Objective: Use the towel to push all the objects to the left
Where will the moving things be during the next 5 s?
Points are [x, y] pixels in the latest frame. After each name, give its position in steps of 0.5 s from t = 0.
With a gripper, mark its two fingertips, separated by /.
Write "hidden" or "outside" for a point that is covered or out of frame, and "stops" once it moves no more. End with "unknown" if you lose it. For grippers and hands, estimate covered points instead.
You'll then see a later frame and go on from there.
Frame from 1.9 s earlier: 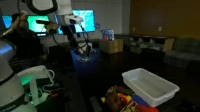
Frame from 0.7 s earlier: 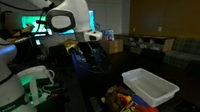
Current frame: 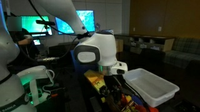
brown teddy bear: [113, 99] [113, 99] [113, 99] [113, 99] [113, 99] [113, 99] [113, 99] hidden hidden [114, 98] [112, 93]
wooden stick: [127, 107] hidden hidden hidden hidden [127, 107] hidden [127, 107] hidden [126, 107] [119, 105]
gripper: [116, 102]/[106, 92] outside outside outside outside outside outside outside outside outside [80, 104]/[79, 103]

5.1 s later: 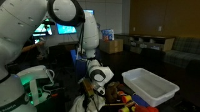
white towel: [87, 105] [83, 93] [82, 88] [86, 91] [100, 97] [116, 103] hidden hidden hidden hidden hidden
gripper: [79, 102]/[79, 101] [78, 88]/[77, 87] [77, 83]/[76, 82] [81, 84]/[81, 83] [96, 89]/[96, 88] [121, 101]/[120, 99] outside outside outside outside outside

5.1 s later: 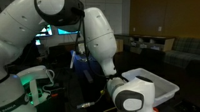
white towel: hidden hidden [113, 109] [107, 101] [100, 91] [96, 83] [98, 85] [100, 87] [111, 99] [132, 106] [145, 109]
brown teddy bear: [111, 92] [111, 92] [111, 91] [112, 86] [114, 80] [115, 76] [115, 76] [115, 76] hidden hidden hidden
orange tub with yellow lid: hidden hidden hidden [123, 90] [120, 87] [117, 84] [116, 84] [116, 83] hidden [116, 83] hidden
small red-haired doll: hidden hidden hidden [117, 91] [112, 85] [110, 79] hidden hidden [107, 78] hidden [107, 78]
gripper: outside outside outside/[111, 111] [105, 99]/[104, 98] [100, 88]/[99, 88] [97, 80]/[96, 80] [97, 76]/[96, 76] [100, 80]/[99, 79] [110, 92]/[109, 91] [129, 108]/[128, 107] [145, 111]/[144, 110]

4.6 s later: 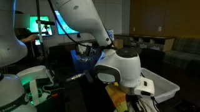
white towel: [136, 107] [148, 109] [147, 109] [144, 108] [140, 107] [128, 100] [116, 89] [109, 82] [107, 80] [104, 79] [104, 85]
brown teddy bear: hidden hidden hidden hidden [115, 76] [115, 76] hidden [117, 70] [117, 70] [117, 70] hidden
small red-haired doll: hidden [107, 78] [107, 78] [107, 78] [107, 78] [106, 78] [103, 77] [98, 75] [97, 75] stops
gripper: [133, 110]/[132, 108] [147, 111]/[146, 109] outside outside [135, 105]/[134, 104] [125, 94]/[124, 93] [113, 85]/[113, 84] [104, 76]/[104, 76] [100, 70]/[100, 69] [101, 68]/[100, 67] [103, 78]/[102, 77]

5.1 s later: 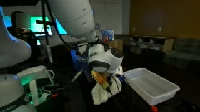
white towel: [105, 90] [123, 107] [148, 110] hidden hidden hidden hidden [150, 111] [148, 111] [136, 109] [122, 105]
gripper: [104, 82]/[103, 81] [121, 103]/[120, 101] outside outside outside outside outside outside outside outside/[142, 111] [125, 103]/[124, 102]

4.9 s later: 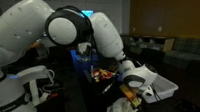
white towel: [122, 106] [116, 101] [112, 98] [113, 102] [117, 106] [121, 104] [124, 100] [123, 97] [117, 90] [112, 84] [108, 78]
red round lid: hidden hidden [132, 93] [132, 93] hidden hidden hidden hidden hidden hidden [126, 78]
gripper: [127, 104]/[126, 103] [118, 97]/[117, 96] [116, 93]/[115, 92] [116, 99]/[116, 98] [123, 108]/[123, 107] [127, 103]/[126, 101] [129, 99]/[128, 98] [128, 96]/[127, 95] [120, 88]/[119, 87] [114, 82]/[114, 81] [110, 75]/[110, 75]

